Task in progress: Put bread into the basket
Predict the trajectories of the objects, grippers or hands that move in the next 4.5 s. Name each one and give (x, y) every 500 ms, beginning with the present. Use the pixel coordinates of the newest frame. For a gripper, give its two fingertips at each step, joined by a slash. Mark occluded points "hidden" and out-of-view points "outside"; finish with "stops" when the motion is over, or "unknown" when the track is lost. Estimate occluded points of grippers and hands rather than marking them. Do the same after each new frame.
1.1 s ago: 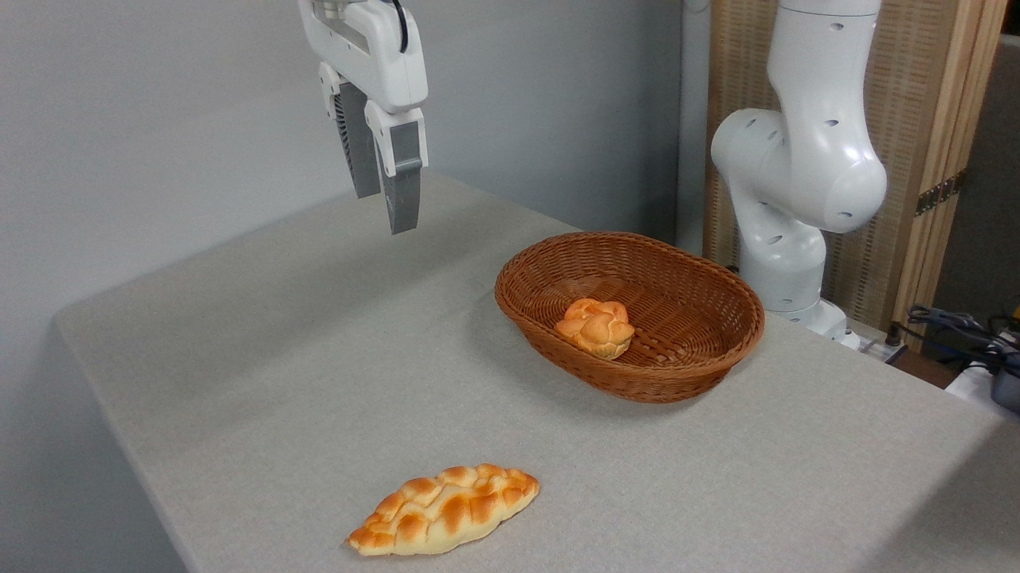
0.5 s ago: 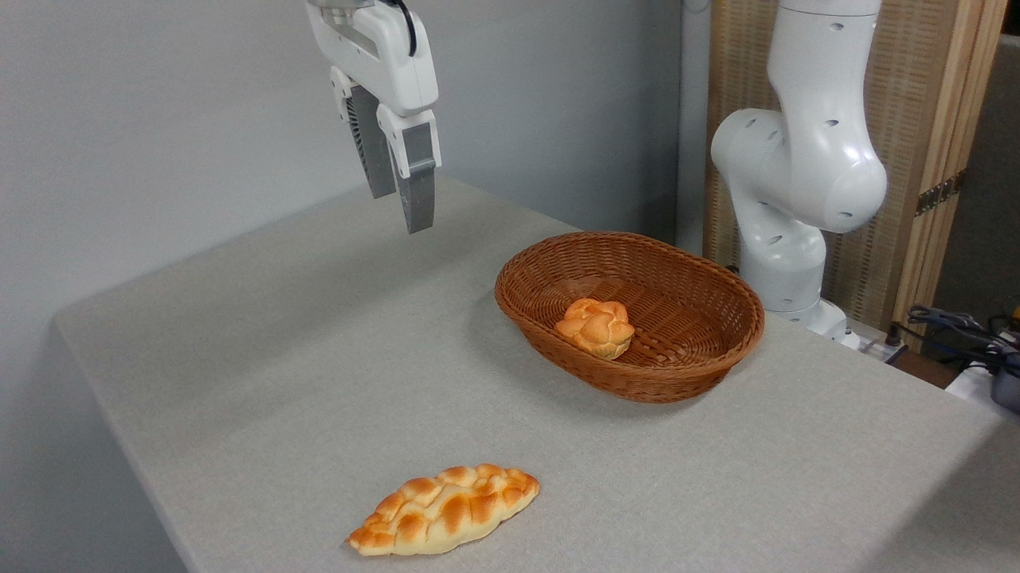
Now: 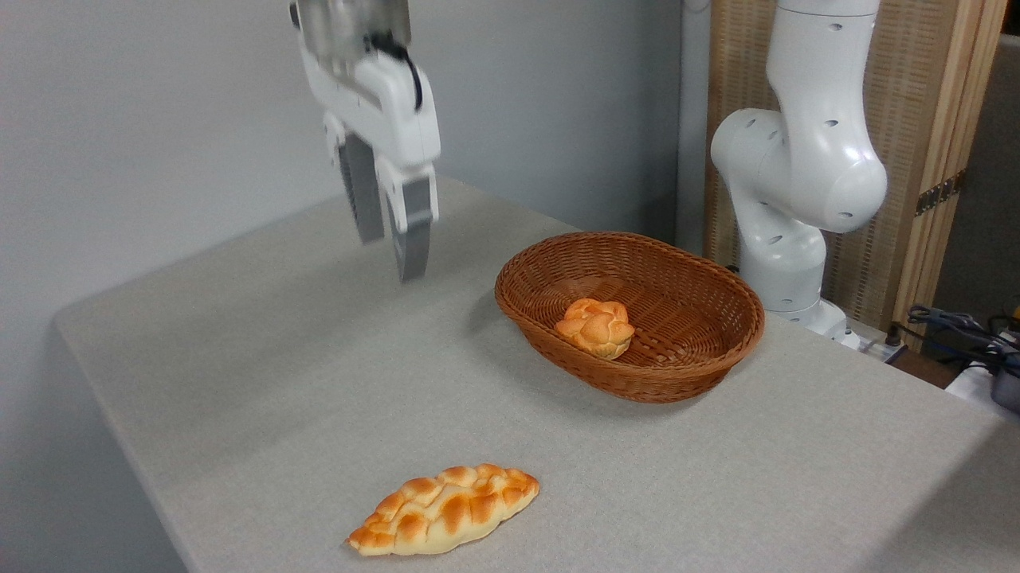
long braided bread loaf: (445, 509) (445, 509) (445, 509) (443, 507) (438, 501) (433, 495) (454, 372) (491, 283) (543, 285) (585, 286)
robot gripper: (413, 279)/(373, 240) (443, 411)/(400, 366) (461, 490)/(420, 439) (459, 512)/(424, 463) (454, 512)/(427, 471) (449, 512)/(431, 479) (467, 386)/(453, 361) (501, 285)/(487, 267) (549, 271)/(531, 256) (588, 259)/(567, 248)

